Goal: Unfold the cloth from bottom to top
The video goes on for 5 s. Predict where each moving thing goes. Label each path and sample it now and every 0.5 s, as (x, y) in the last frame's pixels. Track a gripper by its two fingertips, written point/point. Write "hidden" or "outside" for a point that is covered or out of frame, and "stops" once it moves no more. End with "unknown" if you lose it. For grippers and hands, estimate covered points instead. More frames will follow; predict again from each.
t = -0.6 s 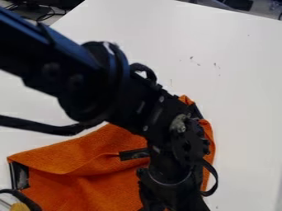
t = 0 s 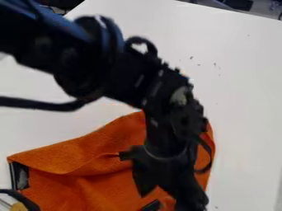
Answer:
black gripper: (142, 196)/(186, 209) (135, 166)/(169, 184) (129, 136)/(151, 157) (132, 142)/(150, 157) (136, 149)/(149, 157) (140, 149)/(150, 153) (144, 149)/(152, 149) (135, 147)/(149, 156) (126, 148)/(144, 165) (130, 151)/(142, 160) (135, 154)/(141, 152)

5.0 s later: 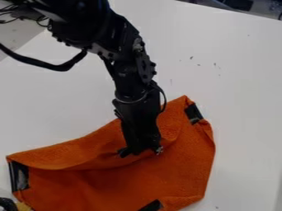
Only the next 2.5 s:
orange cloth: (120, 165) (117, 157) (114, 150) (108, 139) (104, 126) (104, 126)
black gripper: (135, 154)/(141, 152) (120, 123)/(126, 122) (105, 93)/(111, 92) (94, 81)/(100, 81) (93, 71)/(99, 72) (85, 58)/(98, 72)

